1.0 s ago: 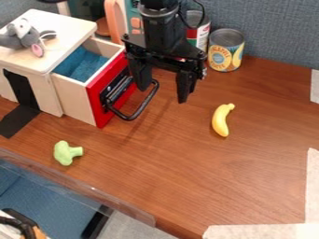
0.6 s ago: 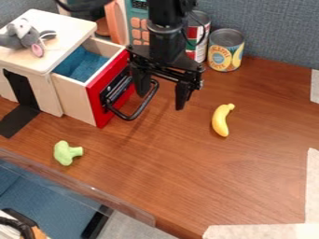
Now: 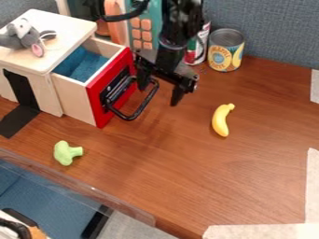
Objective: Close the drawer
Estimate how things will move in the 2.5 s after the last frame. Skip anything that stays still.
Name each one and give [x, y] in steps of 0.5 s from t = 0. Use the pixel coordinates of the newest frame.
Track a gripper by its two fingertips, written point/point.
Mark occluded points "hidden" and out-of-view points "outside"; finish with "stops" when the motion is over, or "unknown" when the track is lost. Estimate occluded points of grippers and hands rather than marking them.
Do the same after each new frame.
wooden drawer with red front: [91, 79] [91, 79] [90, 79] [84, 76] [60, 66] [56, 66]
black robot gripper: [141, 90]/[173, 105] [132, 95]/[159, 111] [139, 101]/[149, 110] [135, 100]/[140, 104] [109, 83]/[115, 86] [101, 85]/[119, 95]

